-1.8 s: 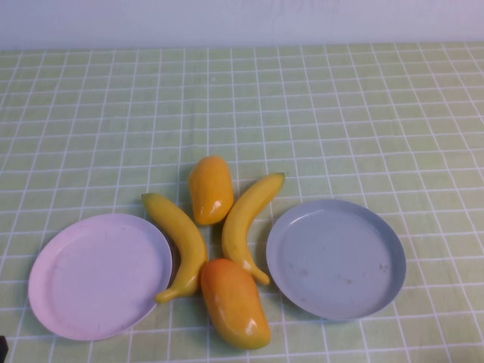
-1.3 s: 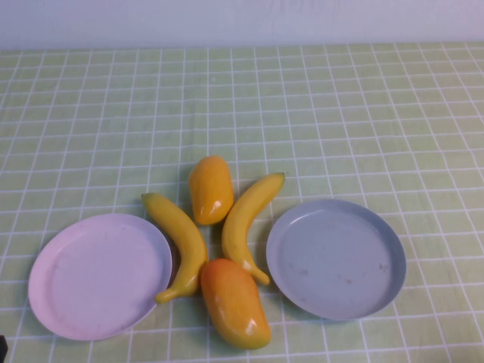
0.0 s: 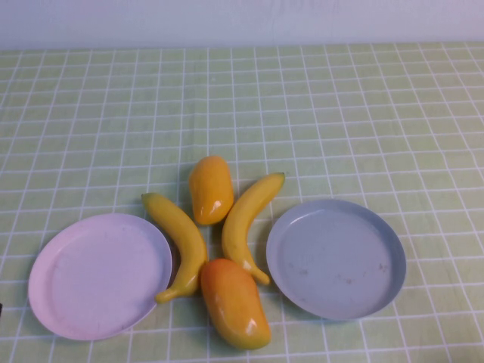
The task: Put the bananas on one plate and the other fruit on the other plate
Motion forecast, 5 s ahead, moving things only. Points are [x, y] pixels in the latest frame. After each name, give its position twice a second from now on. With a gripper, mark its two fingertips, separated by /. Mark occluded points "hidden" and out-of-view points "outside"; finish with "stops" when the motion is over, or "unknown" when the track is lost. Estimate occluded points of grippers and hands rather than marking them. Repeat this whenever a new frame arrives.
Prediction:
small yellow-orange mango: [211, 190] [211, 190] [211, 190] [211, 190] [211, 190] [211, 190] [210, 189] [208, 188] [170, 196] [123, 205] [76, 229]
robot's left gripper: outside [23, 297]/[23, 297] [76, 225]/[76, 225] [189, 174]/[190, 174] [201, 170]/[246, 179] [193, 179]/[238, 184] [192, 195]/[235, 202] [194, 190]/[229, 196] [195, 145]/[231, 156] [158, 93]/[200, 107] [57, 225]/[103, 246]

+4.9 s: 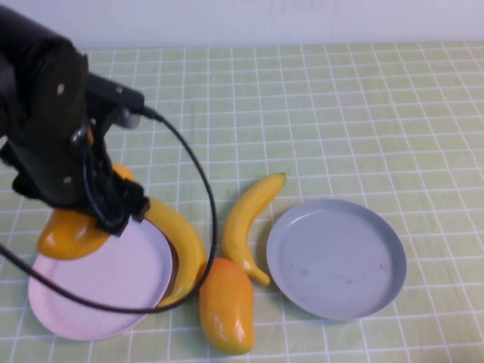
small yellow-orange mango: [85, 213] [62, 253] [68, 266] [74, 272] stops
large red-orange mango: [226, 306] [226, 306] [226, 306] [226, 306] [226, 306] [226, 306] [226, 307] [212, 302] [177, 283] [107, 262] [118, 264]
robot's left gripper: [70, 204]/[115, 224] [35, 238]/[81, 254] [45, 257]/[96, 272] [50, 256]/[105, 266] [167, 244]/[222, 269] [183, 275]/[240, 295] [196, 293]/[250, 306] [205, 298]/[251, 314] [162, 274]/[207, 293] [92, 251]/[135, 266] [93, 249]/[142, 266]

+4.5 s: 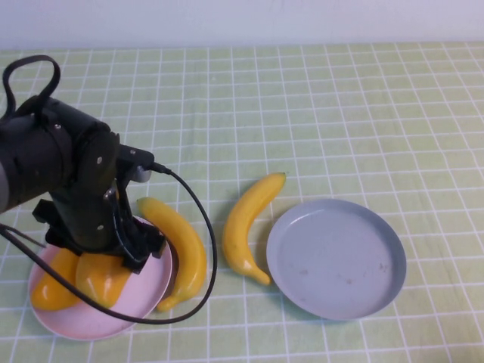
large red-orange mango: [107, 262] [118, 264] [129, 266] stops
robot's left gripper: [92, 251]/[135, 266] [93, 249]/[142, 266] [107, 213]/[121, 220] [6, 182]/[7, 183] [5, 293]/[5, 293] [17, 264]/[17, 264] outside outside stops

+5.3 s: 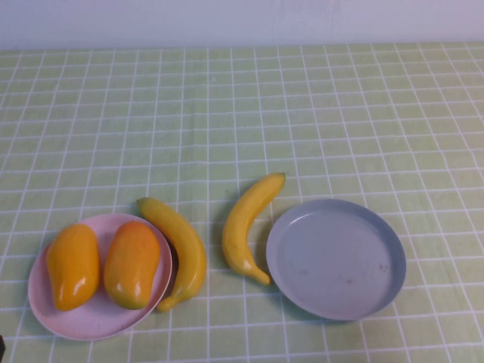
yellow banana: [244, 225] [244, 225] [244, 225] [244, 225] [247, 219] [262, 168] [366, 204] [384, 222] [380, 226] stops
blue-grey plate: [336, 259] [336, 259] [336, 259] [336, 259] [352, 251] [372, 240] stops
robot's right gripper: outside [432, 261]/[432, 261] [253, 228]/[274, 226] [216, 217]/[251, 219] [224, 223]/[251, 224] [237, 181]/[261, 177] [351, 208]/[377, 207] [362, 230]/[387, 230] [364, 226]/[411, 223] [274, 175]/[307, 168] [196, 218]/[224, 206]

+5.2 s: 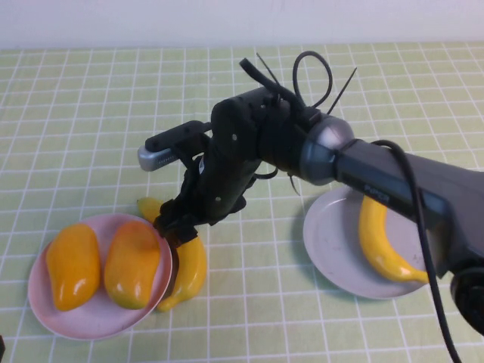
yellow banana: [182, 250] [191, 245] [247, 197] [304, 191] [343, 224] stops
robot's right gripper: [176, 237]/[207, 221] [186, 254]/[214, 235] [209, 210]/[231, 199] [316, 214]/[341, 210] [331, 237]/[361, 235] [325, 214]/[370, 210] [340, 200]/[341, 200] [450, 284]/[450, 284] [460, 296]/[460, 296] outside outside

